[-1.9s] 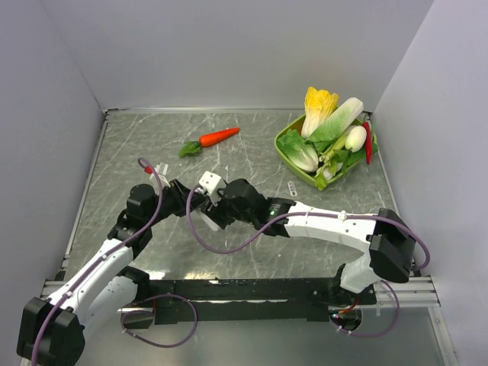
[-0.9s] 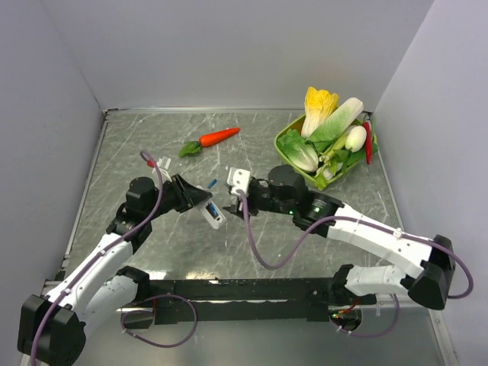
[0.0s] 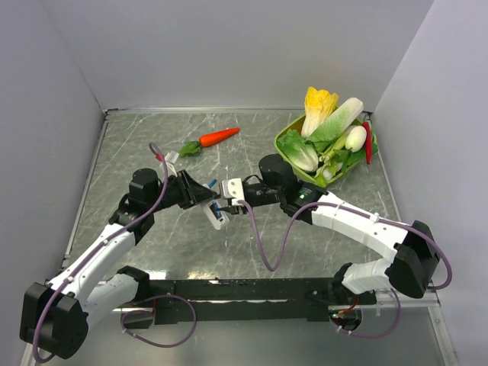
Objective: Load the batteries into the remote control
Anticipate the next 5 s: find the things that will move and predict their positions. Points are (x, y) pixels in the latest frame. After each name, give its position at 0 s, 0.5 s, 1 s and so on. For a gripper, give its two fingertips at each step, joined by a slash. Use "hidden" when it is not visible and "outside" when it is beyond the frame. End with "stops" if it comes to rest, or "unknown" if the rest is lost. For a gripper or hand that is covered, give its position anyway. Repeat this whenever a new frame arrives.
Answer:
white remote control: (212, 207) (213, 208) (213, 208) (211, 209) (212, 208) (212, 205) (210, 204) (209, 206) (192, 213) (179, 215) (177, 213)
blue battery: (217, 211) (217, 212) (217, 213) (216, 214) (216, 210) (216, 208) (214, 207) (212, 207) (198, 216) (187, 218) (185, 216)
robot's left gripper: (213, 195)/(216, 194) (214, 195)/(217, 194) (214, 196)/(217, 195) (213, 196)/(216, 195) (212, 194)/(215, 193) (210, 191)/(213, 191) (209, 192)/(212, 192) (208, 194)/(211, 194) (192, 201)/(197, 199) (175, 206)/(180, 204) (173, 204)/(178, 202)
robot's right gripper: (216, 209)/(214, 199) (213, 208)/(212, 202) (212, 207)/(211, 204) (212, 209)/(211, 206) (213, 209)/(213, 203) (218, 211)/(219, 201) (212, 210)/(216, 198) (211, 209)/(214, 203) (209, 207)/(216, 194) (199, 182)/(214, 175) (208, 182)/(221, 179)

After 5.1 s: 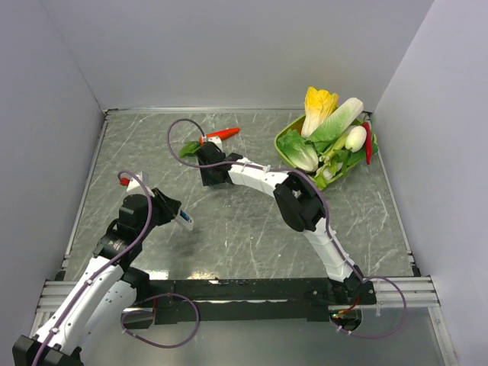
white remote control: (177, 213) (178, 212) (184, 211) (191, 211) (192, 210) (190, 206) (187, 205) (185, 208) stops
blue battery: (185, 216) (185, 215) (191, 213) (198, 213) (199, 212) (196, 209) (193, 207) (192, 211) stops
blue battery: hidden hidden (239, 207) (253, 219) (255, 221) (255, 221) hidden hidden hidden (250, 223) (246, 224)
robot's left gripper: (173, 204)/(178, 202) (174, 204)/(179, 202) (185, 200)/(190, 199) (190, 200)/(194, 199) (190, 200)/(194, 199) (187, 196)/(192, 194) (183, 194)/(188, 193) stops
robot's right gripper: (208, 181)/(220, 178) (217, 183)/(220, 182) (236, 205)/(236, 205) (250, 214)/(251, 213) (252, 213)/(260, 213) (255, 216)/(275, 209) (262, 222)/(269, 201) (262, 222)/(259, 202) (254, 222)/(250, 207) (252, 224)/(250, 218) (252, 223)/(252, 223)

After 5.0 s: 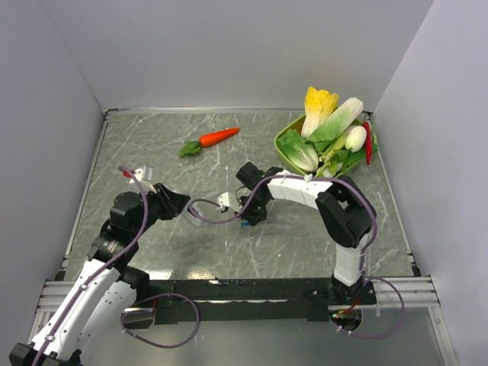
white remote control: (185, 209) (194, 210) (203, 214) (209, 210) (210, 209) (210, 209) (210, 209) (210, 208) (212, 208) (216, 206) (215, 202)
blue battery: (192, 211) (200, 212) (207, 216) (213, 212) (214, 211) (215, 211) (215, 211) hidden hidden (219, 209) (218, 204)
blue battery: (246, 224) (254, 226) (259, 221) (248, 212) (229, 206) (222, 207) (217, 209) hidden hidden (221, 206) (220, 201)
robot's left gripper: (183, 197)/(188, 196) (190, 200)/(194, 199) (199, 204)/(202, 202) (205, 197)/(207, 196) (206, 197)/(208, 196) (206, 197)/(208, 196) (208, 197)/(209, 196) (211, 197)/(212, 195) (212, 196)/(213, 194) (211, 196)/(210, 193) (212, 192)/(210, 189)
robot's right gripper: (252, 224)/(252, 224) (260, 229)/(260, 229) (263, 222)/(263, 222) (253, 217)/(253, 217) (234, 211)/(234, 211) (226, 213)/(226, 213) (226, 217)/(226, 217) (222, 219)/(226, 212) (219, 214)/(227, 199) (240, 210)/(242, 206) (234, 205)/(234, 205)

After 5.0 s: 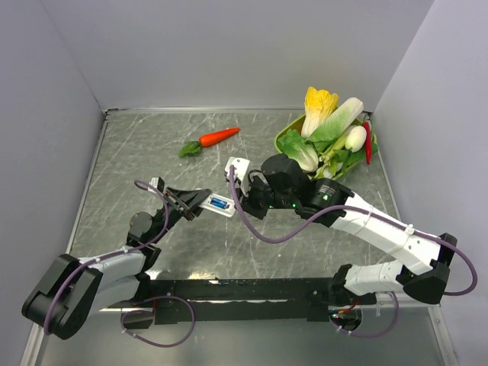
white remote control: (215, 202) (215, 200) (221, 204) (224, 209) (224, 210) (224, 209) (224, 210) (224, 211) (219, 209) (214, 210) (211, 213)
blue battery: (218, 204) (219, 203) (225, 207) (226, 212) (226, 213) (226, 212) (226, 213) (226, 215) (221, 213) (216, 213) (214, 216)
blue battery: (220, 201) (220, 200) (226, 204) (229, 209) (229, 210) (229, 210) (228, 210) (228, 213) (223, 210) (219, 211) (217, 213)
robot's left gripper: (212, 193)/(210, 190) (212, 189)/(211, 187) (218, 192)/(218, 190) (222, 196)/(223, 194) (223, 197)/(224, 195) (224, 197)/(224, 195) (224, 197)/(224, 195) (223, 198)/(224, 196) (218, 197)/(220, 195) (208, 200)/(211, 199) (208, 202)/(210, 200)
robot's right gripper: (235, 206)/(235, 205) (229, 206)/(229, 205) (238, 218)/(237, 213) (240, 220)/(238, 215) (237, 222)/(234, 214) (233, 221)/(230, 215) (230, 220)/(229, 217) (222, 217)/(222, 217) (221, 217)/(219, 208) (259, 186)/(274, 174) (277, 190)/(293, 186)

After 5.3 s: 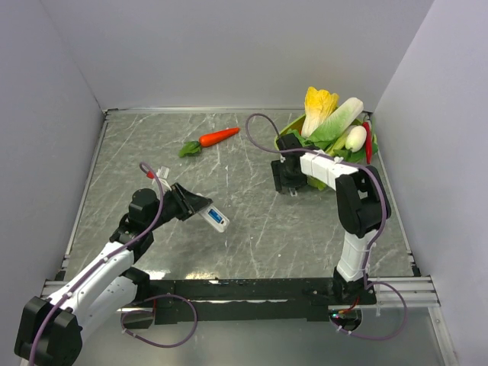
small grey battery cover: (292, 188) (291, 189) (289, 190) (289, 190) (282, 191) (271, 193) (271, 191) (271, 194) (272, 197) (272, 197) hidden
robot's right gripper: (280, 191)/(296, 189) (279, 194)/(292, 192) (277, 193)/(291, 190) (279, 196)/(292, 194) (276, 199)/(282, 197) (254, 200)/(268, 197) (249, 190)/(263, 185) (259, 187)/(273, 183) (262, 197)/(276, 194) (270, 206)/(283, 201) (272, 209)/(277, 204)

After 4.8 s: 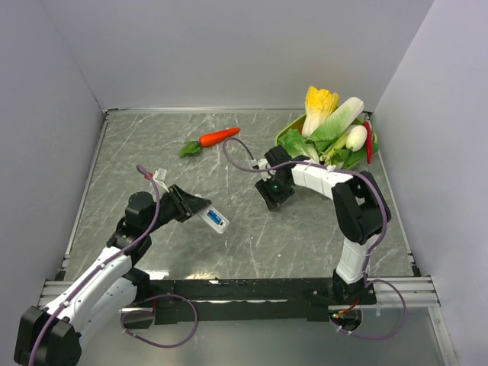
robot's right gripper: (270, 209)/(280, 202) (273, 208)/(277, 204) (255, 202)/(259, 197) (229, 209)/(231, 203) (220, 216)/(222, 209) (223, 216)/(226, 210) (224, 220)/(226, 214) (224, 219)/(227, 213) (225, 220)/(228, 214) (227, 222)/(230, 216) (228, 223)/(231, 217)

